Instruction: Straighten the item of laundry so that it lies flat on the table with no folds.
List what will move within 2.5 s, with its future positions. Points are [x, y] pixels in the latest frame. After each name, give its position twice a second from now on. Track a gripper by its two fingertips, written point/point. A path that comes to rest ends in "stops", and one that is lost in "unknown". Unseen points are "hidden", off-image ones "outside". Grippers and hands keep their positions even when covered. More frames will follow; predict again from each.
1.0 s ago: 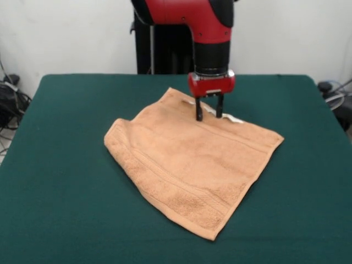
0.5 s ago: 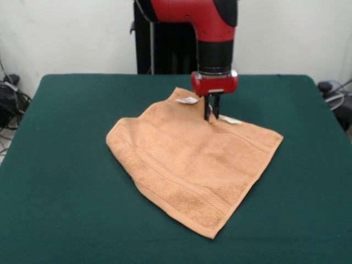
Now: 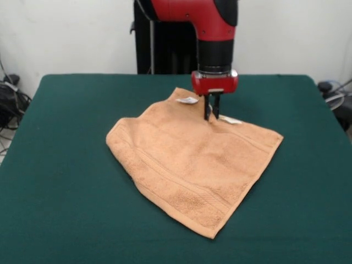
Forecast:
peach towel: [194, 159] [195, 156] [201, 141] [214, 119] [216, 116] [216, 116]
gripper: [216, 118]/[216, 118] [217, 118]/[217, 118] [231, 106]/[231, 106] [242, 84]/[242, 84] [252, 78]/[238, 77] [251, 77]/[236, 76]

